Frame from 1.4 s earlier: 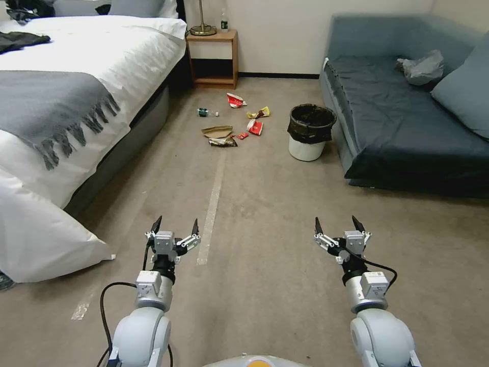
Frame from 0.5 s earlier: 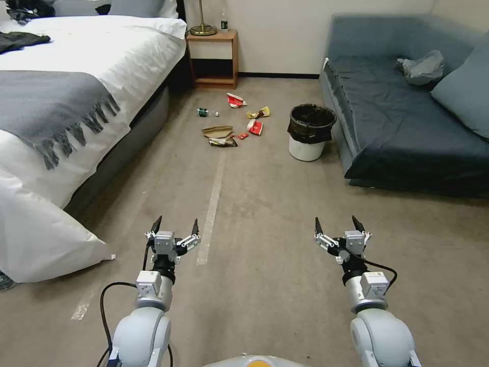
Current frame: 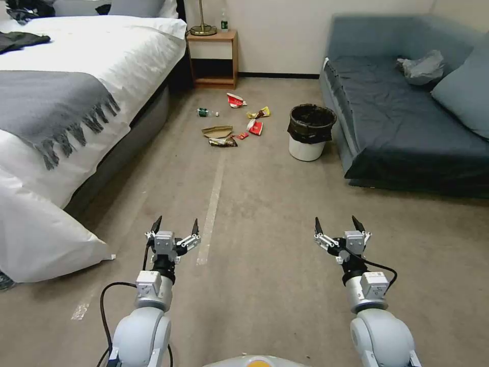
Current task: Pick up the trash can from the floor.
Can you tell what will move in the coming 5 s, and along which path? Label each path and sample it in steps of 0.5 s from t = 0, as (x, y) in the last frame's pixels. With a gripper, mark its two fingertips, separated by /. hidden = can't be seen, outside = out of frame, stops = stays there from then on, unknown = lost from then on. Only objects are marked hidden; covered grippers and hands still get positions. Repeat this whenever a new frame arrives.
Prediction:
white trash can with black liner: (311, 132) (311, 132) (311, 132) (308, 132) (285, 130) (243, 129) (233, 129) (228, 130) (226, 135) (225, 141) (225, 151)
robot's left gripper: (162, 215)/(197, 217) (139, 216)/(176, 211) (129, 216)/(165, 207) (128, 216)/(164, 207) (128, 218)/(165, 209) stops
robot's right gripper: (353, 216)/(317, 217) (376, 240)/(335, 238) (400, 254)/(352, 251) (400, 242)/(353, 240) (399, 243)/(353, 240) (400, 244)/(354, 240) (398, 240)/(352, 238) stops

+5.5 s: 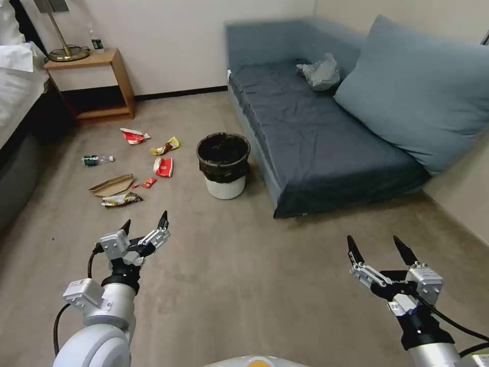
white trash can with black liner: (224, 165) (223, 181) (221, 199) (219, 216) stops
robot's left gripper: (131, 219)/(167, 209) (131, 219)/(167, 209) (131, 219)/(167, 209) (130, 215)/(166, 206) (125, 192)/(162, 185) (131, 160)/(163, 154) (166, 171)/(194, 166) (171, 188)/(199, 183) (176, 200)/(201, 194) (179, 203)/(202, 199) (186, 206)/(195, 204)
robot's right gripper: (396, 236)/(351, 236) (398, 236)/(353, 236) (399, 237)/(353, 236) (395, 234)/(349, 235) (400, 229)/(353, 231) (404, 226)/(357, 228) (408, 227)/(361, 229) (410, 228)/(362, 229) (410, 229)/(362, 230) (415, 227)/(366, 228) (414, 228)/(366, 229)

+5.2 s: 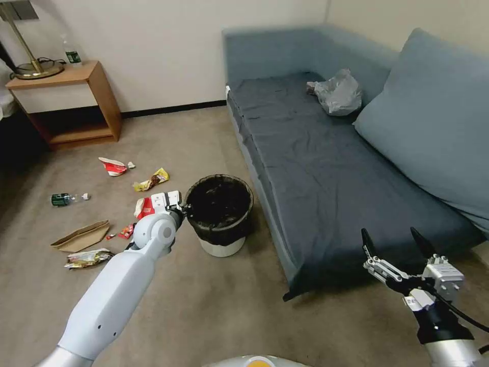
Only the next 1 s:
white trash can with black liner: (219, 215) (216, 214) (205, 204)
robot's left gripper: (188, 205)/(192, 204) (186, 205)/(188, 204) (172, 186)/(174, 185)

